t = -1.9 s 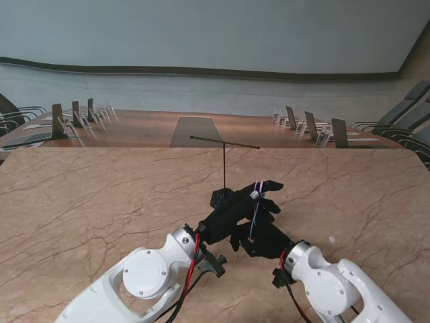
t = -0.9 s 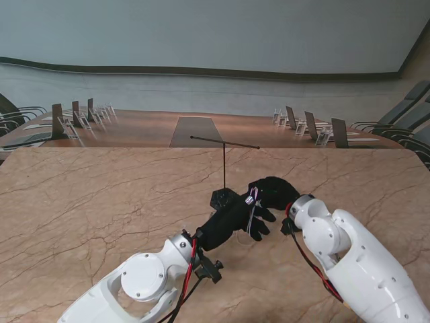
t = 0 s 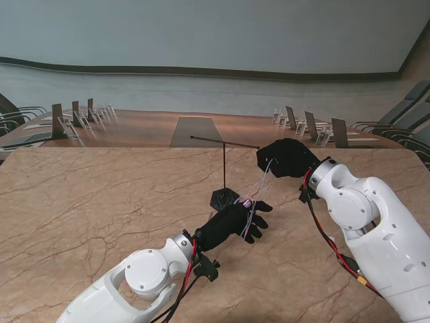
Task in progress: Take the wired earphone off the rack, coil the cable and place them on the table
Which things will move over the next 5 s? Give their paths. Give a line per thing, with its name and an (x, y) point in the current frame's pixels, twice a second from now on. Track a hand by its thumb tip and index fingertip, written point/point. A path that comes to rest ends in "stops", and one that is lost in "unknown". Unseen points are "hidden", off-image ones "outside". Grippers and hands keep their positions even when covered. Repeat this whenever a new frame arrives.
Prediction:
pink wired earphone: (255, 201) (255, 202) (253, 210) (251, 218) (249, 217) (246, 217) (245, 218) (247, 220) (247, 222) (246, 225) (246, 217)
left robot hand: (249, 203)/(271, 209) (248, 202)/(270, 207) (246, 199)/(267, 203) (243, 194)/(263, 196) (240, 186)/(261, 188) (240, 183)/(261, 185) (242, 185)/(265, 187) (246, 190)/(269, 191) (244, 192)/(269, 192) (242, 197)/(269, 198) (242, 202)/(267, 202)
right robot hand: (267, 168)/(261, 166) (264, 173)/(258, 175) (260, 188)/(253, 190) (255, 207)/(248, 209) (255, 223)/(249, 227) (251, 243)/(245, 247) (244, 253)/(238, 259) (240, 254)/(235, 260) (238, 247)/(232, 254) (240, 230)/(235, 233) (246, 204)/(240, 203)

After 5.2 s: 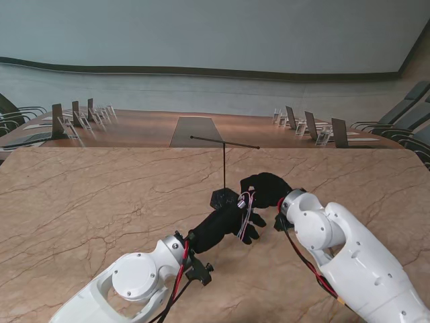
pink wired earphone: (247, 214) (249, 207) (250, 203) (249, 206) (247, 210) (245, 213) (242, 215) (241, 216) (241, 212) (240, 208) (240, 204)
left robot hand: (243, 203)/(266, 203) (244, 205)/(268, 209) (245, 205)/(267, 210) (244, 202)/(265, 208) (244, 199)/(264, 204) (245, 197)/(264, 201) (245, 194)/(263, 199) (245, 193)/(264, 198) (245, 192)/(263, 196) (244, 190)/(263, 195) (243, 189)/(261, 193)
right robot hand: (249, 194)/(243, 191) (255, 178)/(248, 178) (258, 171)/(251, 173) (261, 177)/(254, 180) (258, 196)/(251, 199) (250, 221)/(242, 222) (242, 239)/(235, 240) (234, 262)/(231, 255) (236, 274)/(231, 263) (240, 284)/(233, 268) (248, 288)/(240, 269)

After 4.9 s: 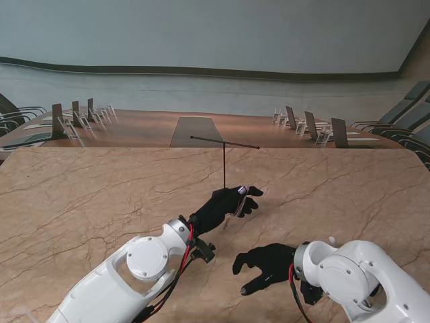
pink wired earphone: (240, 204) (240, 204) (239, 205) (238, 205) (237, 204) (234, 203) stops
left robot hand: (243, 189)/(262, 193) (240, 189)/(259, 193) (238, 191)/(257, 195) (237, 192)/(257, 195) (236, 192)/(257, 195) (234, 191)/(254, 191) (233, 190)/(254, 188) (233, 190)/(252, 186) (232, 190)/(251, 184) (232, 190)/(251, 183) (233, 191)/(252, 186)
right robot hand: (243, 291)/(235, 273) (266, 274)/(261, 255) (274, 245)/(269, 225) (262, 228)/(256, 207) (250, 222)/(246, 196) (243, 219)/(242, 192) (238, 217)/(243, 192) (231, 215)/(238, 191) (224, 214)/(233, 191) (221, 213)/(232, 191) (225, 211)/(234, 194)

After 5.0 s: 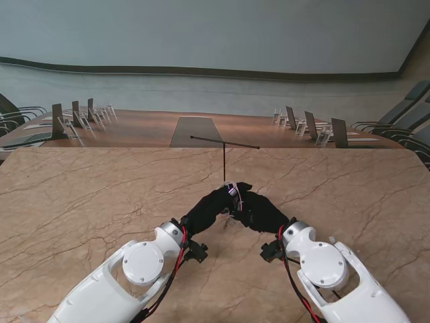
pink wired earphone: (232, 201) (231, 201) (232, 200) (232, 201) (234, 202) (238, 202) (243, 201) (247, 200) (250, 204) (251, 212) (251, 216)
left robot hand: (233, 191)/(252, 186) (232, 192)/(247, 186) (232, 192)/(247, 185) (232, 192)/(247, 185) (231, 194)/(246, 190) (232, 196)/(246, 195) (233, 198)/(246, 199) (228, 199)/(241, 204) (221, 199)/(232, 207) (216, 199)/(224, 209) (221, 204)/(223, 214)
right robot hand: (225, 211)/(234, 194) (226, 210)/(233, 194) (229, 209)/(235, 190) (230, 208)/(235, 187) (231, 207)/(237, 191) (239, 202)/(242, 190) (247, 197)/(247, 188) (254, 192)/(253, 185) (258, 193)/(255, 187) (258, 201)/(254, 196) (257, 208)/(252, 202)

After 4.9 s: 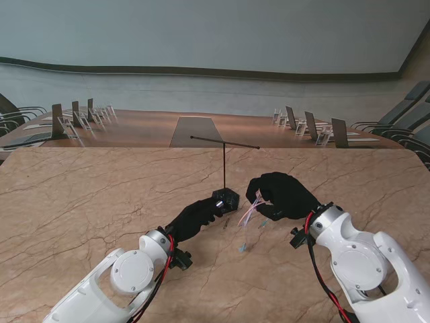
pink wired earphone: (251, 215) (251, 219) (244, 224) (240, 224) (238, 225) (237, 226) (235, 227) (232, 229) stops
left robot hand: (220, 203)/(222, 214) (222, 206)/(224, 216) (233, 218)/(235, 211) (239, 224)/(241, 213) (244, 229)/(245, 216) (247, 233)/(246, 218) (248, 233)/(245, 218) (241, 226)/(242, 214) (237, 228)/(240, 213) stops
right robot hand: (257, 207)/(253, 201) (254, 213)/(248, 207) (249, 216)/(241, 210) (245, 215)/(236, 209) (242, 215)/(234, 208) (240, 215)/(231, 209) (238, 217)/(228, 210) (235, 224)/(226, 213) (239, 226)/(229, 212) (242, 225)/(231, 208) (241, 220)/(228, 203)

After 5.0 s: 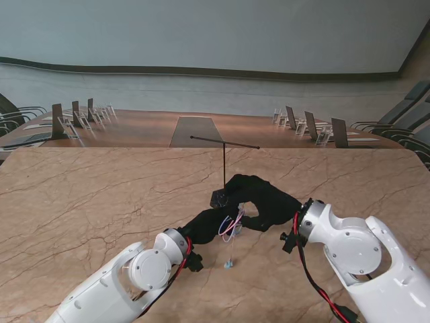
left robot hand: (237, 227)/(239, 210) (232, 215)/(236, 207) (227, 211)/(233, 203) (229, 213)/(236, 204) (230, 214)/(236, 205) (231, 213)/(238, 204) (231, 212)/(239, 202) (231, 210)/(239, 201) (230, 206)/(238, 199) stops
right robot hand: (241, 220)/(228, 203) (247, 217)/(239, 205) (245, 217)/(236, 211) (241, 221)/(233, 216) (240, 222)/(232, 219) (241, 224)/(232, 221) (242, 225)/(233, 223) (242, 225)/(234, 223) (247, 226)/(240, 224) stops

